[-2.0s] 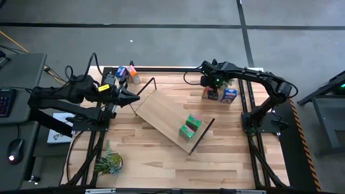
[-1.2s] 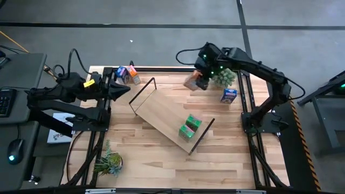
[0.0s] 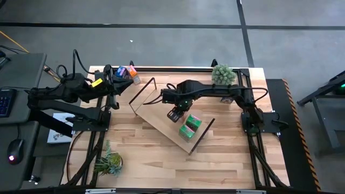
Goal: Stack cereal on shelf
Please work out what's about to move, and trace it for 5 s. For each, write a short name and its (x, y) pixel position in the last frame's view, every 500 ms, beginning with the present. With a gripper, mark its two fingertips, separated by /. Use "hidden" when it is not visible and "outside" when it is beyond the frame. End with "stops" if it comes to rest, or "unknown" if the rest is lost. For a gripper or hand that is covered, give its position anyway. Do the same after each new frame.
robot's left gripper: (133, 81)/(133, 81) (133, 81)/(133, 81) (133, 81)/(133, 81) (133, 81)/(133, 81) (133, 81)/(133, 81) (133, 81)/(133, 81) (135, 77)/(135, 77) (132, 63)/(135, 65) (130, 59)/(140, 60) (129, 68)/(138, 64) (127, 72)/(136, 67)
robot's right gripper: (179, 114)/(182, 110) (178, 115)/(181, 111) (178, 115)/(181, 112) (177, 116)/(182, 111) (177, 116)/(182, 111) (179, 110)/(183, 103) (199, 101)/(203, 95) (196, 95)/(200, 93) stops

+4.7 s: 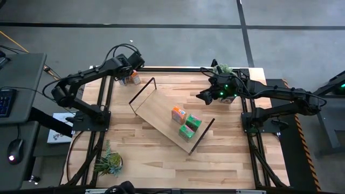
orange cereal box: (134, 75) (134, 75) (134, 75) (134, 75) (138, 68) (155, 46) (162, 101) (166, 119) (172, 125) (172, 126) (172, 122)
robot's left gripper: (126, 71)/(135, 66) (129, 74)/(137, 69) (131, 78)/(138, 71) (134, 78)/(139, 73) (135, 71)/(138, 68) (152, 51)/(155, 52) (159, 100)/(158, 105) (163, 116)/(161, 121) (169, 122)/(167, 126) (170, 122)/(167, 127) (172, 119)/(168, 126)

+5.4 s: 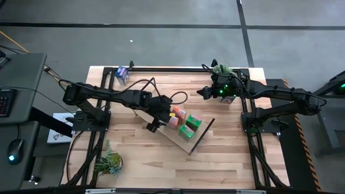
robot's left gripper: (171, 116)/(166, 124) (157, 111)/(156, 115) (161, 125)/(161, 125) (165, 126)/(165, 126) (164, 123)/(164, 123) (165, 107)/(165, 107) (167, 114)/(167, 114) (166, 117)/(166, 117) (164, 117)/(164, 117) (152, 92)/(152, 92) (151, 90)/(151, 90)
robot's right gripper: (197, 92)/(201, 91) (197, 91)/(201, 90) (197, 91)/(201, 90) (197, 91)/(201, 90) (197, 91)/(201, 90) (197, 89)/(202, 89) (197, 89)/(202, 89) (196, 91)/(201, 90) (195, 93)/(199, 91) (218, 93)/(223, 88) (230, 99)/(234, 93)

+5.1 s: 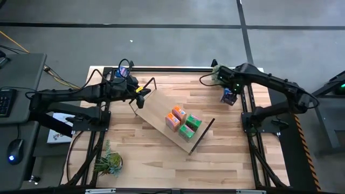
orange cereal box: (179, 114) (179, 114) (179, 114) (179, 114) (179, 114) (179, 114) (179, 114) (179, 114) (180, 115) (184, 118) (188, 123)
blue cereal box: (229, 96) (229, 96) (229, 96) (229, 96) (229, 96) (229, 97) (226, 96) (213, 89) (188, 95) (169, 103) (169, 103)
green cereal box: (193, 123) (193, 123) (193, 123) (193, 123) (193, 123) (193, 123) (193, 123) (193, 123) (193, 123) (196, 125) (201, 128)
robot's left gripper: (151, 91)/(151, 91) (151, 91)/(151, 91) (151, 91)/(151, 91) (151, 91)/(151, 91) (151, 91)/(151, 91) (151, 91)/(151, 91) (148, 89)/(148, 89) (142, 85)/(142, 85) (132, 71)/(132, 71) (133, 75)/(133, 75) (133, 75)/(133, 75)
robot's right gripper: (230, 99)/(235, 91) (230, 99)/(232, 89) (227, 100)/(229, 91) (228, 102)/(231, 92) (228, 102)/(231, 92) (228, 102)/(231, 92) (230, 100)/(232, 94) (229, 98)/(230, 95) (189, 91)/(191, 88) (174, 111)/(177, 109) (173, 106)/(176, 103)

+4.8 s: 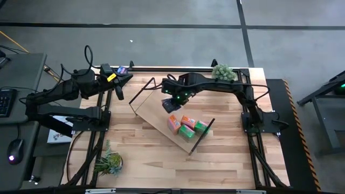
orange cereal box: (188, 123) (188, 123) (188, 123) (188, 123) (188, 123) (188, 123) (188, 123) (188, 123) (187, 122) (184, 120) (182, 118)
blue cereal box: (170, 103) (168, 103) (166, 102) (163, 100) stops
green cereal box: (201, 128) (201, 128) (201, 128) (201, 128) (201, 128) (201, 128) (201, 128) (201, 128) (200, 127) (197, 126) (195, 124)
robot's right gripper: (174, 107)/(177, 105) (173, 105)/(176, 102) (172, 107)/(175, 104) (168, 107)/(172, 102) (168, 107)/(173, 102) (187, 105)/(189, 100) (218, 120)/(218, 120) (210, 137)/(210, 137) (205, 136)/(205, 136) (201, 132)/(201, 132) (199, 132)/(199, 132)

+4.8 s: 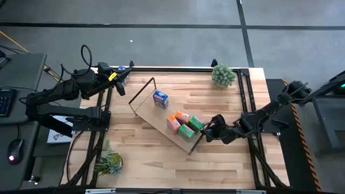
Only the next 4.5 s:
robot's left gripper: (130, 70)/(130, 70) (130, 70)/(130, 70) (130, 70)/(130, 70) (135, 77)/(135, 77) (155, 116)/(155, 116) (162, 119)/(162, 119) (164, 122)/(164, 122) (164, 124)/(164, 124) stops
robot's right gripper: (200, 131)/(200, 131) (200, 134)/(200, 134) (213, 140)/(213, 140) (207, 115)/(207, 115) (202, 98)/(202, 98) stops

